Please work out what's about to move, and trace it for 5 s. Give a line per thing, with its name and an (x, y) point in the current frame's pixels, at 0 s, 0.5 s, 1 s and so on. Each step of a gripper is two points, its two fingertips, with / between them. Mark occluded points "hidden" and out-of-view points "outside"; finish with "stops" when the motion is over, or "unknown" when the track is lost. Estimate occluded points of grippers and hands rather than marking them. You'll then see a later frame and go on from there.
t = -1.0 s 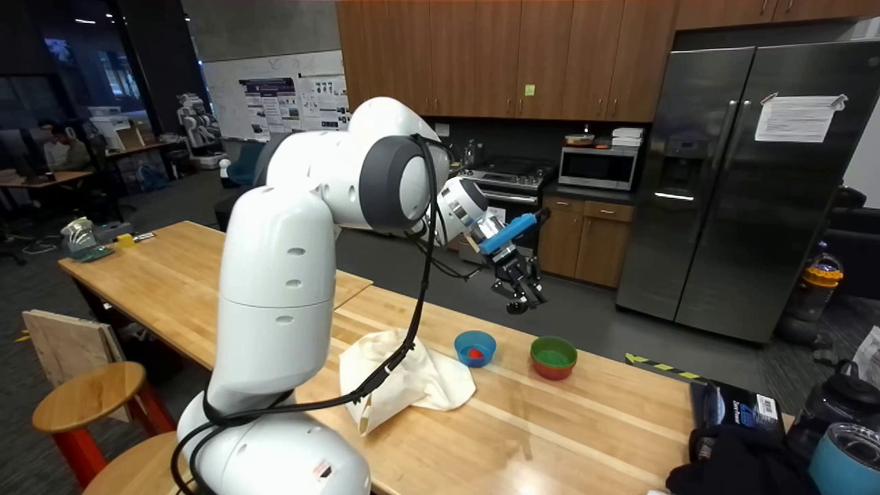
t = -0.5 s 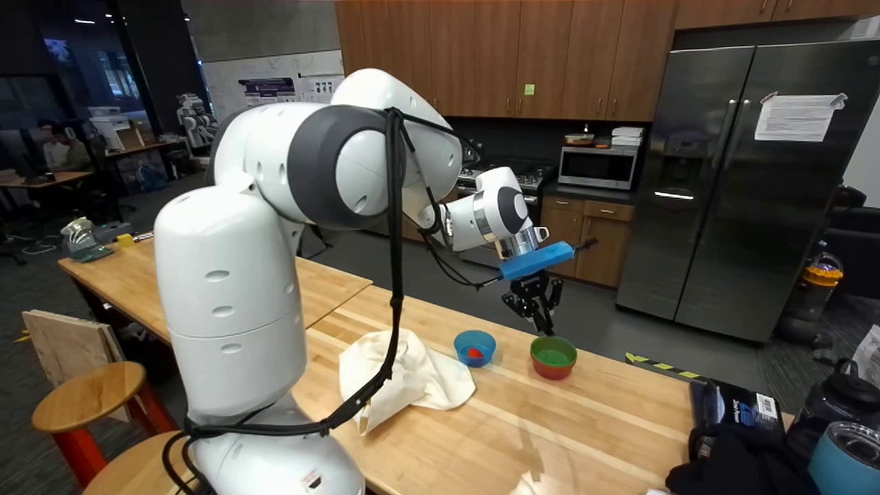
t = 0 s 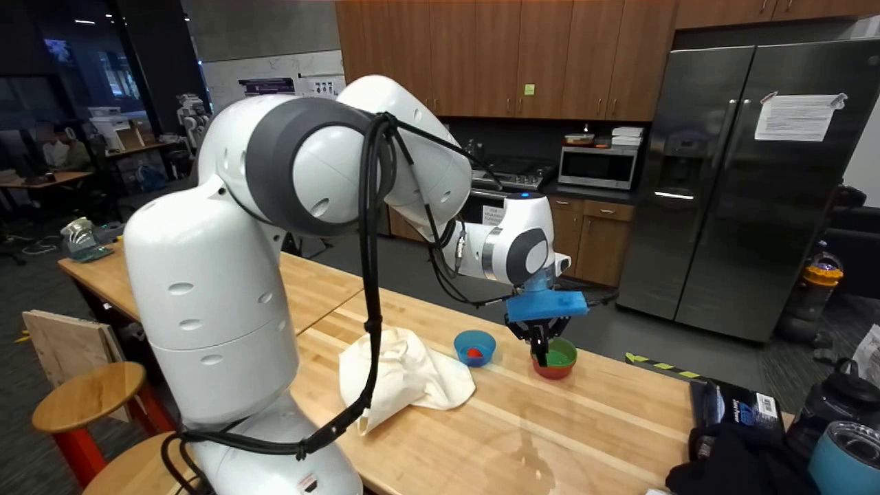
gripper: (545, 351)/(534, 352) (547, 373)/(536, 372) (559, 398)/(547, 396) (560, 402)/(548, 401) (561, 403)/(549, 401) (559, 401)/(547, 400) (559, 403)/(547, 401) (569, 430)/(556, 426) (581, 455)/(568, 451) (584, 459)/(571, 454) (574, 461)/(561, 457)

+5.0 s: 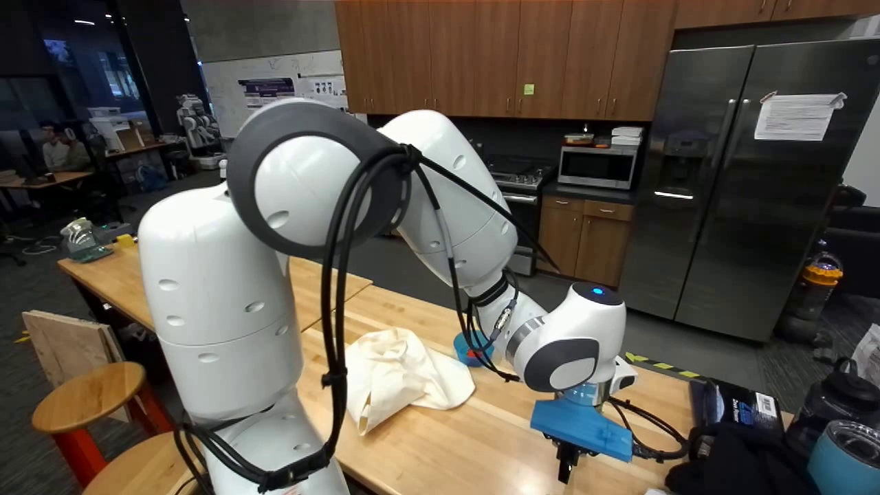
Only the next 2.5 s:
gripper: (574, 461)/(561, 457) (556, 468)/(544, 462) (549, 484)/(536, 477) (562, 478)/(529, 462) (557, 444)/(516, 429) (539, 405)/(499, 395)

